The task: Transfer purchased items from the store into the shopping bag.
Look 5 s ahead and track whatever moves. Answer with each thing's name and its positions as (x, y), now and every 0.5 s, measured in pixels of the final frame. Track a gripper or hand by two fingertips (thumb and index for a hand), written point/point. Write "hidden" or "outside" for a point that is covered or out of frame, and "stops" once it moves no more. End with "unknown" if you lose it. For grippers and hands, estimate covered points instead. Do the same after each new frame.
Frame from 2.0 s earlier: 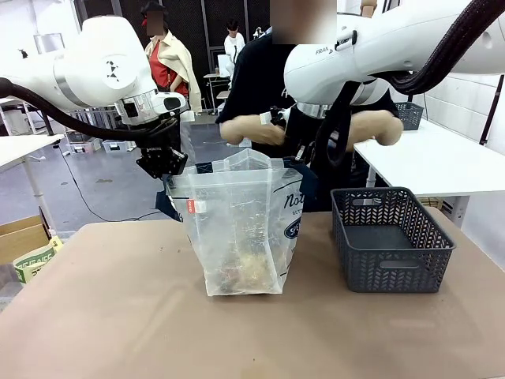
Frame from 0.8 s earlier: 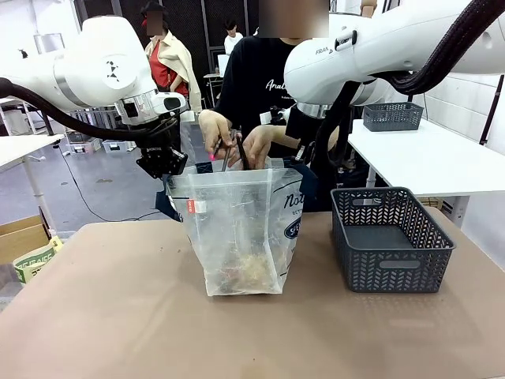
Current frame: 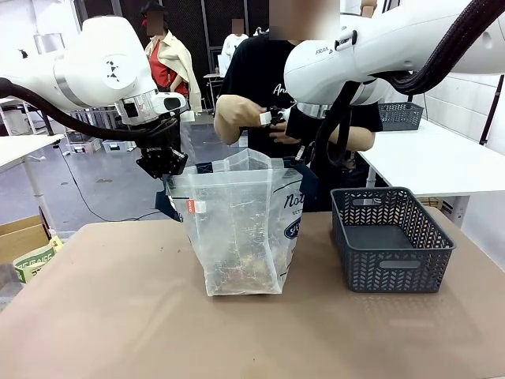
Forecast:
translucent shopping bag with navy handles: (240, 224) (240, 224) (240, 224) (240, 224) (240, 224) (240, 224) (240, 220) (239, 216) (239, 214) (239, 216) (240, 218)
dark gray plastic basket: (391, 239) (391, 239) (391, 239) (391, 239) (391, 239) (392, 233) (399, 203) (407, 173) (415, 149) (429, 149) (443, 149)
hand on the left: (268, 111)/(275, 118) (272, 164)/(278, 174) (238, 189)/(234, 201) (245, 192)/(241, 203) (245, 193)/(242, 204) (246, 191)/(243, 201) (287, 179)/(287, 189) (328, 166)/(330, 177) (366, 155)/(371, 166) (393, 151)/(401, 160) (420, 146)/(430, 154)
hand on the right: (272, 126)/(269, 135) (304, 162)/(297, 171) (352, 197)/(356, 208) (353, 199)/(358, 209) (356, 197)/(364, 203) (359, 186)/(373, 184) (361, 167)/(374, 164) (363, 147)/(374, 144) (365, 131)/(374, 128) outside outside
robot's left gripper: (175, 193)/(175, 193) (175, 193)/(175, 193) (175, 193)/(175, 193) (175, 193)/(175, 193) (175, 193)/(175, 193) (175, 193)/(175, 193) (175, 193)/(175, 193) (181, 191)/(180, 191) (201, 184)/(201, 184) (210, 184)/(209, 184) (211, 185)/(210, 185)
robot's right gripper: (297, 183)/(297, 183) (297, 183)/(297, 183) (297, 183)/(297, 183) (297, 183)/(297, 183) (297, 183)/(297, 183) (297, 183)/(297, 183) (297, 183)/(297, 183) (290, 179)/(290, 179) (272, 175)/(272, 176) (264, 175)/(264, 175) (265, 179)/(265, 179)

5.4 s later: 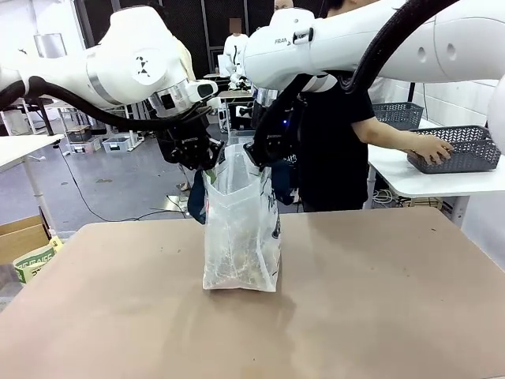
translucent shopping bag with navy handles: (240, 220) (241, 223) (241, 227) (241, 230) (241, 233) stops
dark gray plastic basket: (393, 116) (393, 116) (393, 116) (393, 116) (393, 116) (393, 116) (393, 116) (393, 116) (398, 123) (406, 130) (416, 131)
hand on the left: (442, 142)/(454, 149) (443, 142)/(456, 149) (410, 144)/(415, 150) (379, 175)/(381, 183) (349, 205)/(346, 216) (346, 210)/(342, 222) (348, 210)/(344, 222) (349, 210)/(345, 222) (344, 210)/(340, 221) (339, 209)/(334, 220) (336, 209)/(331, 220)
hand on the right: outside outside (391, 129)/(390, 137) outside outside outside outside (368, 107)/(372, 112) (379, 114)/(382, 120) (389, 121)/(391, 128) (387, 117)/(389, 123)
robot's left gripper: (212, 183)/(212, 183) (215, 186)/(215, 186) (223, 188)/(223, 188) (229, 189)/(229, 189) (232, 188)/(231, 188) (242, 181)/(233, 182) (257, 171)/(233, 176) (259, 170)/(229, 176) (262, 166)/(233, 173) (260, 175)/(231, 180) (256, 180)/(229, 182)
robot's right gripper: (262, 180)/(261, 180) (260, 182)/(260, 182) (254, 183)/(253, 183) stops

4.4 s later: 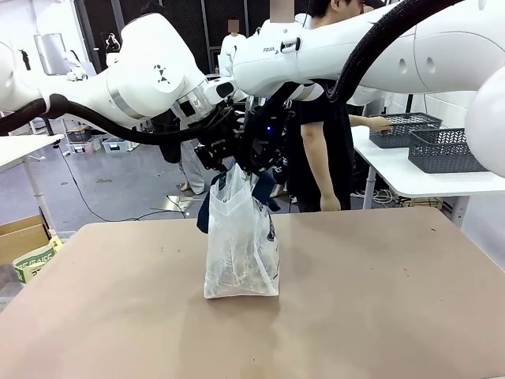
dark gray plastic basket: (404, 130) (414, 131) (425, 133) stops
hand on the right: (390, 122)/(391, 129) (387, 118)/(389, 124) (385, 114)/(387, 119) outside outside outside outside outside outside outside outside
robot's left gripper: (261, 174)/(231, 180) (257, 178)/(228, 181) (249, 192)/(233, 192) (237, 200)/(235, 200) stops
robot's right gripper: (249, 185)/(248, 185) (250, 185)/(250, 185) (252, 185)/(251, 185) (250, 185)/(250, 185) (248, 184)/(247, 184) (246, 181)/(240, 180) (263, 174)/(241, 172) (281, 164)/(252, 160) (311, 170)/(287, 170) (320, 166)/(310, 176) (332, 167)/(323, 178)

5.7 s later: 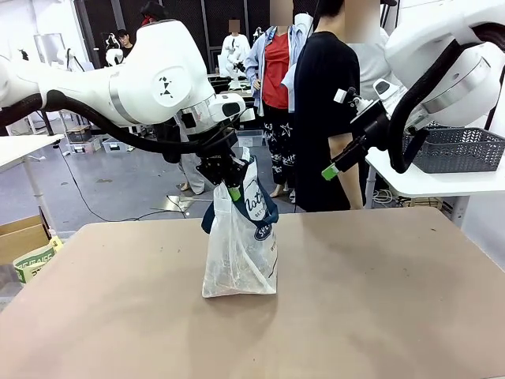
translucent shopping bag with navy handles: (240, 231) (207, 213) (166, 201) (114, 205) (70, 232) (64, 238) (63, 243) (63, 244) (63, 248) stops
robot's left gripper: (237, 199)/(236, 199) (211, 183)/(210, 183) (160, 159)/(159, 159) (101, 168)/(100, 167) (61, 193)/(60, 192) (51, 200)/(50, 200) (51, 213)/(50, 213) (50, 212)/(49, 211) (58, 209)/(47, 206) (64, 201)/(37, 192) (64, 189)/(30, 177)

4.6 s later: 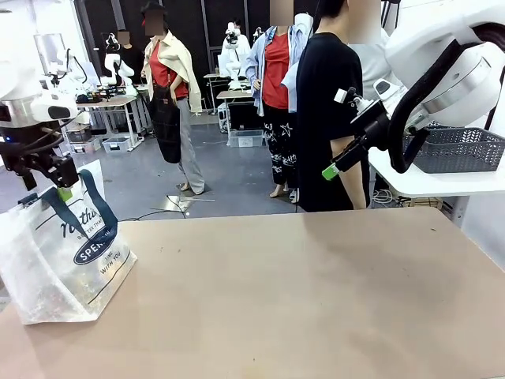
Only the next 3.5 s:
robot's left gripper: (64, 199)/(34, 190) (64, 186)/(31, 174) (73, 173)/(42, 160) (128, 153)/(110, 143) (150, 149)/(139, 140) (163, 157)/(156, 144) (172, 171)/(167, 157) (172, 172)/(168, 159)

